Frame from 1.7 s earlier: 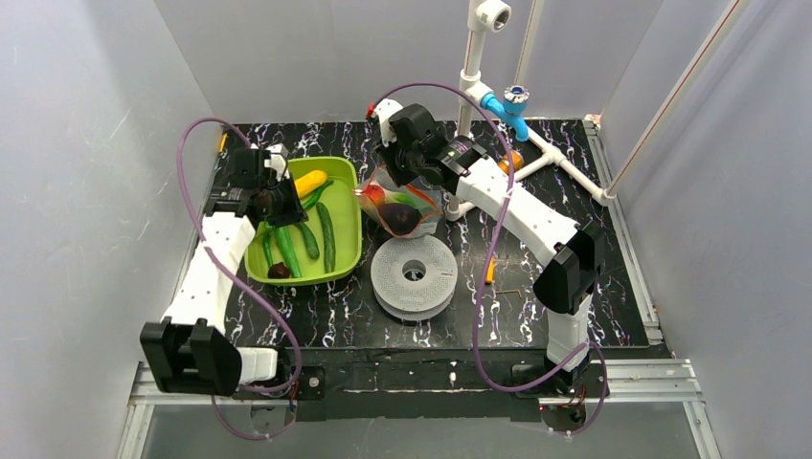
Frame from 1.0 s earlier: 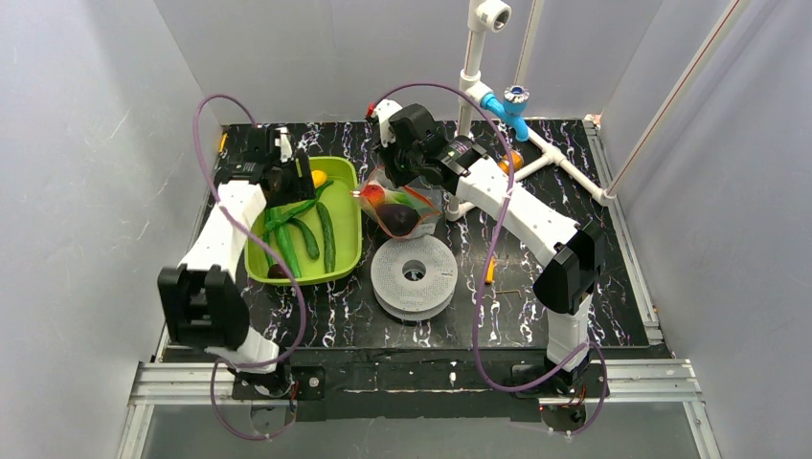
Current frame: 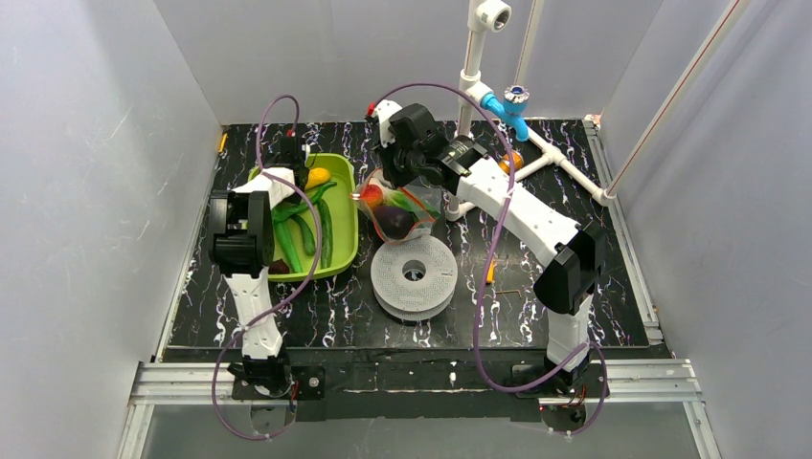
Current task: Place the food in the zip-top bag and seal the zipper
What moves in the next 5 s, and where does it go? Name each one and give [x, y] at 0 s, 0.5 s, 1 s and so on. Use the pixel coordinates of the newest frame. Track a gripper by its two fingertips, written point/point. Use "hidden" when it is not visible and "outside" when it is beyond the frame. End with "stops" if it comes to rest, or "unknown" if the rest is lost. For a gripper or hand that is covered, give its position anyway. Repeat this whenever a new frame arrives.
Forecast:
dark green avocado: hidden hidden [291, 186] [336, 193] [374, 203] stops
robot's left gripper: [258, 189]/[281, 198] [264, 195]/[281, 199] [277, 185]/[296, 182] [336, 206]/[347, 200] [382, 222]/[386, 208] [381, 216]/[386, 192] [364, 221]/[376, 202] [295, 223]/[326, 214] [283, 238]/[312, 225] [294, 209]/[300, 183] [304, 197]/[307, 174]

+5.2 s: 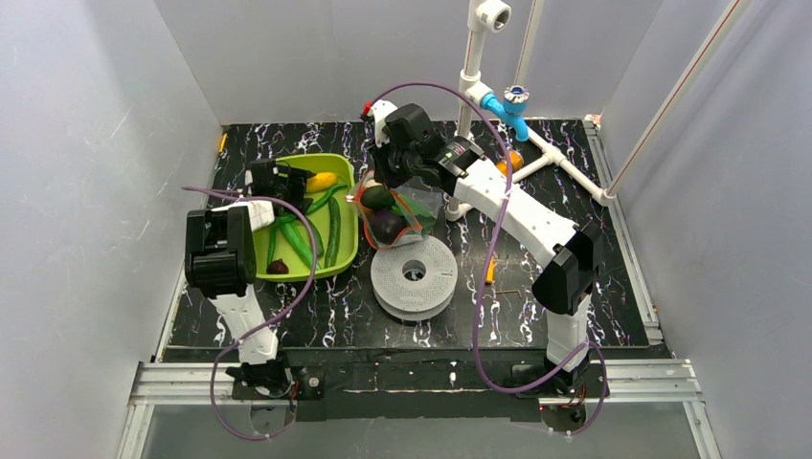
yellow corn cob: [315, 183] [314, 183] [312, 185] [333, 201] [365, 222] [371, 212] [378, 213] [378, 212] [380, 212] [383, 213] [392, 203]
robot's left gripper: [309, 199]/[312, 175] [309, 192]/[310, 176] [296, 184]/[302, 171] [323, 222]/[329, 214] [361, 226]/[369, 222] [365, 213]/[375, 210] [372, 216]/[383, 213] [362, 227]/[388, 223] [333, 241]/[356, 238] [347, 243]/[361, 238] [367, 209]/[368, 208]

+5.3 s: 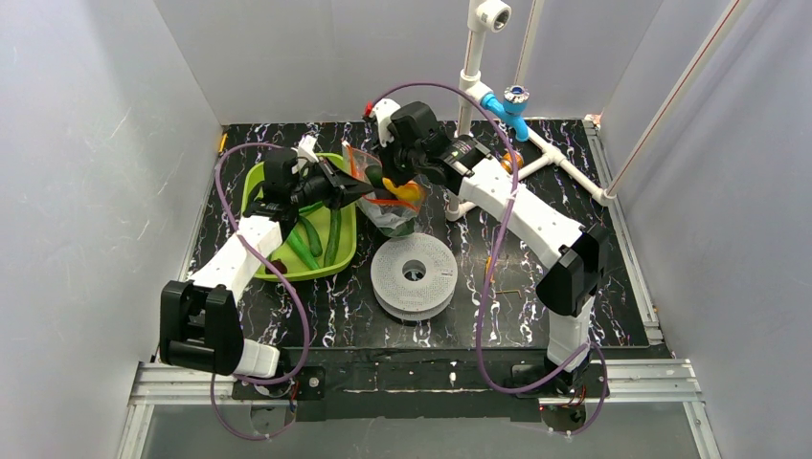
robot's left gripper: [372, 187]/[372, 186] [373, 191]/[374, 190] [373, 193]/[373, 191] [373, 195]/[373, 194] [373, 196]/[373, 195] [371, 193]/[373, 188] [352, 213]/[362, 203] [335, 182]/[357, 191] [343, 161]/[353, 177] [362, 159]/[369, 175] [367, 170]/[368, 171]
robot's right gripper: [383, 173]/[383, 173] [379, 184]/[390, 175] [378, 189]/[401, 168] [395, 229]/[422, 210] [406, 221]/[416, 214] [408, 180]/[408, 180] [427, 193]/[427, 193] [423, 201]/[423, 201] stops

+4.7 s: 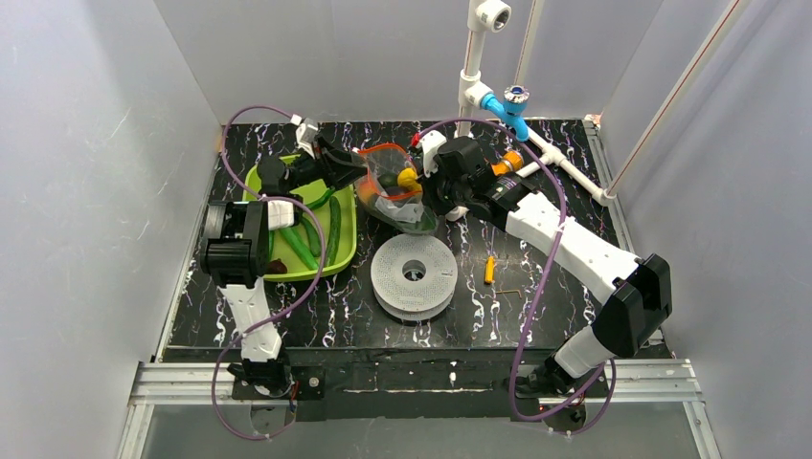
clear zip-top bag with red zipper: [395, 190] [396, 194] [400, 198] [404, 202] [405, 203] stops
yellow corn cob: [410, 180] [411, 183] [414, 189] [421, 190] [422, 190] [422, 191] [424, 191] [427, 191] [425, 190] [428, 192] [429, 195]
purple eggplant: [400, 198] [402, 200] [409, 204] [416, 205] [417, 205] stops
red-orange peach: [368, 191] [365, 199] [367, 205] [370, 212] [370, 213] [370, 213] [372, 214] [373, 214] [370, 210] stops
robot's left gripper: [366, 159]/[370, 168] [367, 176]/[367, 177] [371, 183]/[371, 183] [377, 189]/[378, 189] [378, 190]/[378, 191] [378, 191]/[378, 192] [380, 189]/[381, 192] [385, 189]/[385, 189] [375, 188]/[375, 189] [376, 181]/[377, 188] [384, 179]/[385, 190]
robot's right gripper: [424, 200]/[424, 200] [427, 202]/[431, 199] [388, 188]/[415, 157] [355, 189]/[368, 162] [363, 179]/[368, 166] [364, 181]/[367, 172] stops

